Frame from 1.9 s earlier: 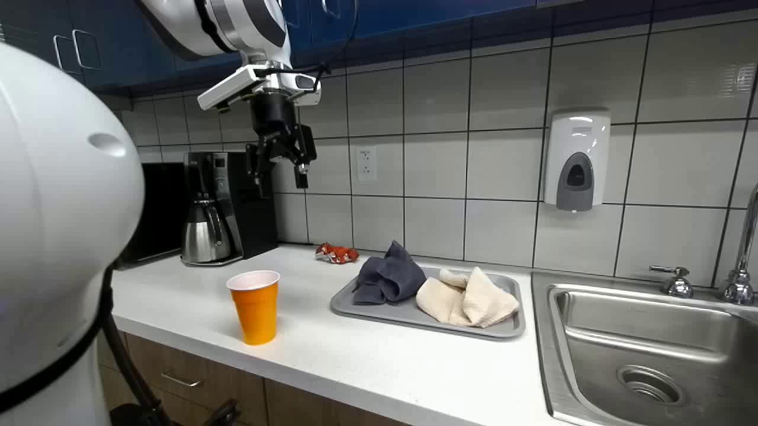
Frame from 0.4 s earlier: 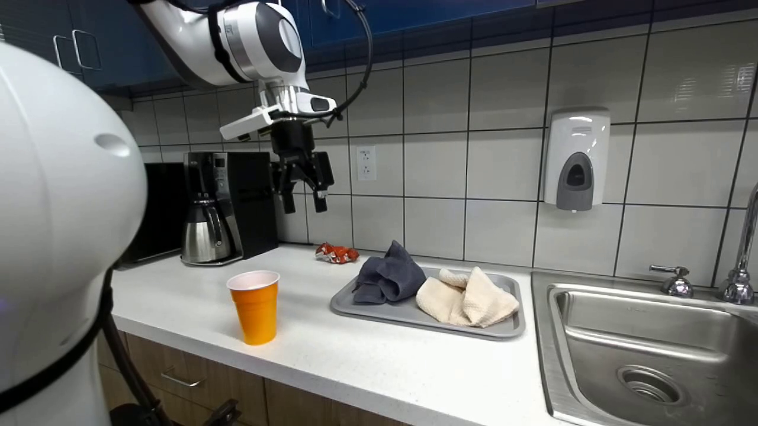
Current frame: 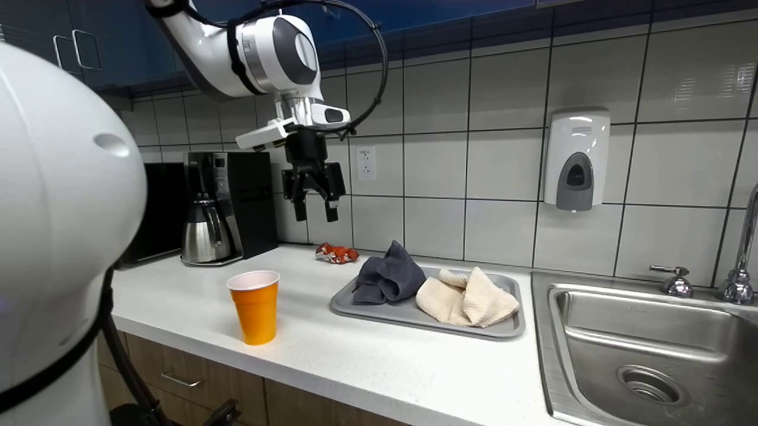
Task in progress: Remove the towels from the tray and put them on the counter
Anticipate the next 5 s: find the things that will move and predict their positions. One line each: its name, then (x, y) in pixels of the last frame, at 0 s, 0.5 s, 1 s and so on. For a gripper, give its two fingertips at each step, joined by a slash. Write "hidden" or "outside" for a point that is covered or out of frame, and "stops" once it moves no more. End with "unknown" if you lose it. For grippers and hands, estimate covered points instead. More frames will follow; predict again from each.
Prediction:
gripper: (334, 221)/(303, 221) (356, 236)/(324, 236) (382, 245)/(352, 246) (400, 251)/(372, 253) (413, 252)/(385, 253) (416, 261)/(388, 261) (414, 271)/(387, 270) (414, 279)/(386, 276) (407, 281)/(393, 280) (401, 278)/(398, 278) (395, 261)/(392, 261)

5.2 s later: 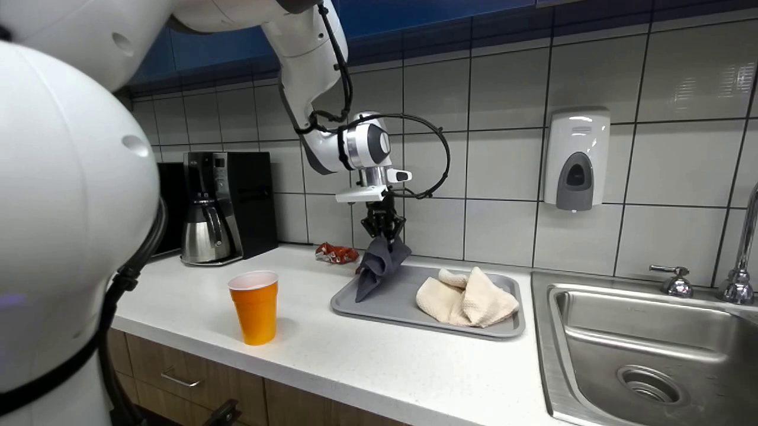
dark grey towel: (380, 263) (366, 248) (342, 247) (317, 246) (294, 246) (282, 254) (282, 264) (286, 267) stops
gripper: (390, 253)/(386, 253) (372, 237)/(368, 237) (349, 231)/(345, 231) (324, 229)/(320, 229) (301, 232)/(297, 232) (289, 241)/(285, 242) (293, 250)/(282, 251) (306, 242)/(279, 245) (328, 236)/(299, 239) (357, 235)/(328, 237) (380, 237)/(352, 237)

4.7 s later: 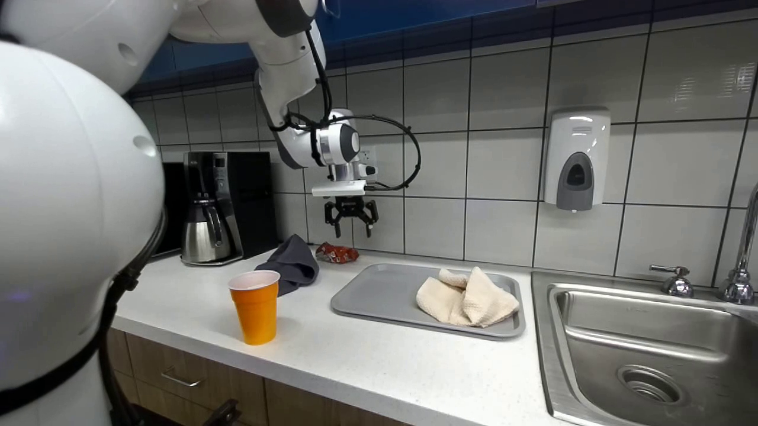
gripper: (368, 236)/(339, 237) (391, 238)/(363, 238) (406, 244)/(377, 243) (418, 250)/(390, 248) (441, 254)/(411, 251) (469, 263)/(436, 259) (491, 271)/(456, 266) (497, 282)/(461, 276) (496, 293)/(462, 286) (495, 303)/(462, 295) (490, 309)/(467, 303)

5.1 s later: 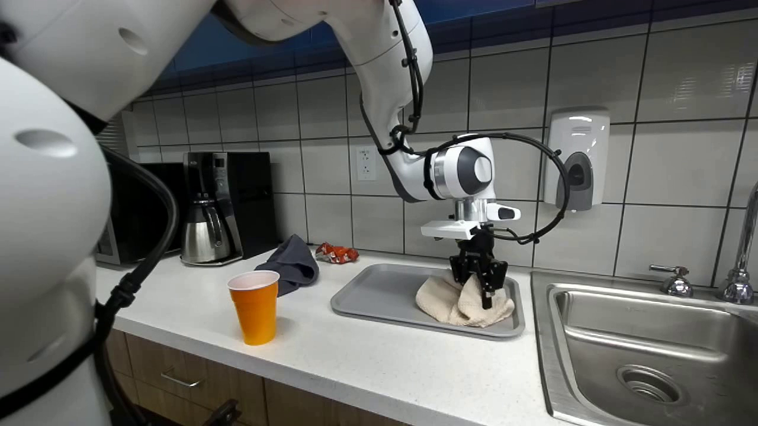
cream towel: (465, 301) (465, 300) (466, 298) (463, 294) (447, 288) (430, 285) (420, 292) (415, 304) (409, 316) (409, 326) (410, 334)
gripper: (488, 309)/(470, 304) (484, 307)/(482, 306) (485, 295)/(483, 294) (477, 282)/(475, 282) (458, 269)/(456, 268) (443, 260)/(440, 260) (424, 258)/(422, 257) (415, 273)/(413, 272) (422, 293)/(420, 292) (421, 313)/(419, 311) (422, 329)/(420, 328)

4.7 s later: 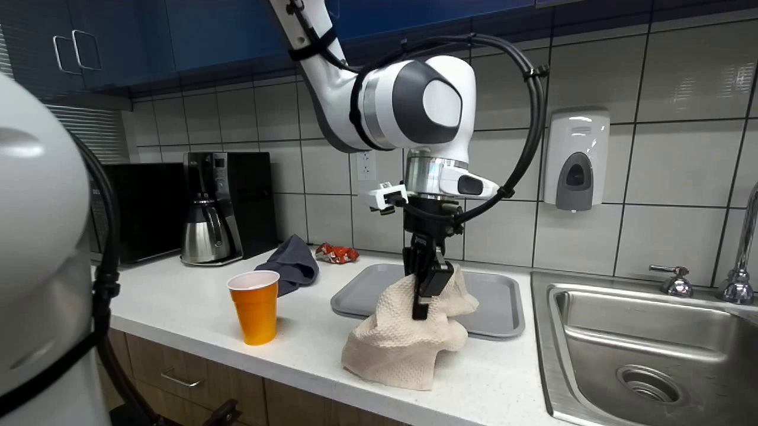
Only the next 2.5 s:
cream towel: (410, 330) (411, 338) (411, 345) (412, 353) (410, 359) (409, 364)
gripper: (420, 319)/(418, 318) (423, 340)/(421, 338) (431, 352)/(425, 346) (441, 344)/(421, 326) (434, 315)/(409, 298) (412, 287)/(388, 274)

